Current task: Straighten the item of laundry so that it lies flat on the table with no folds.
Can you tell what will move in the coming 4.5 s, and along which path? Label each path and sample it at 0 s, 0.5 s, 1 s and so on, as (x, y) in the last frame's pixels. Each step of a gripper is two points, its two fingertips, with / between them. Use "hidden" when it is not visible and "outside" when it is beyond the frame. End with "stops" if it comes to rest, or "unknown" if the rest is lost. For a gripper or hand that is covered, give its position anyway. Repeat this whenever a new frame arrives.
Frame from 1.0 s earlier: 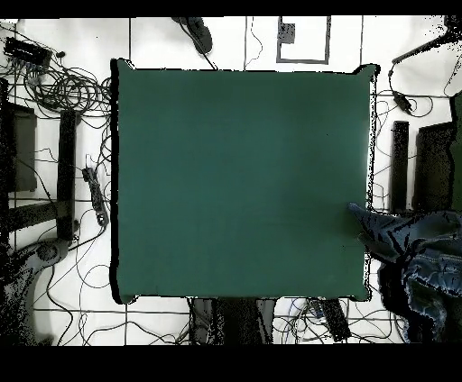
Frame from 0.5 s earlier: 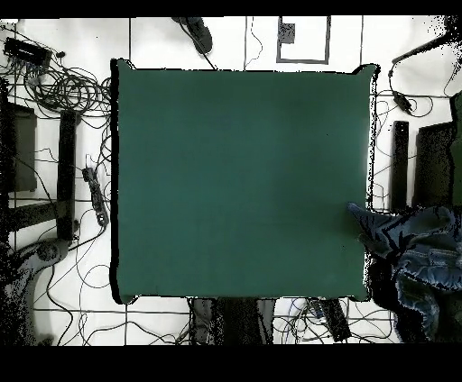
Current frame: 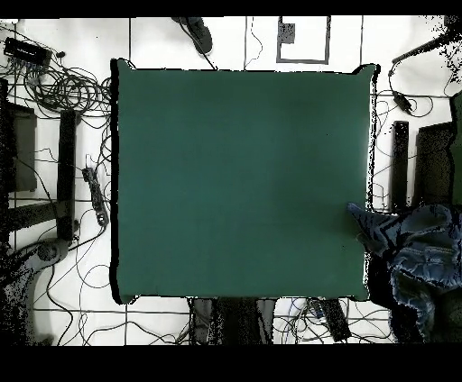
blue denim jeans: (418, 259) (412, 261) (393, 262) (368, 252) (341, 247) (321, 234) (295, 228) (282, 224) (275, 220) (270, 216)
gripper: outside outside (458, 283)/(458, 283) (414, 278)/(414, 278) (380, 272)/(380, 272) (327, 260)/(327, 260) (275, 252)/(275, 252) (253, 248)/(253, 248) (235, 232)/(235, 232) (232, 217)/(232, 217)

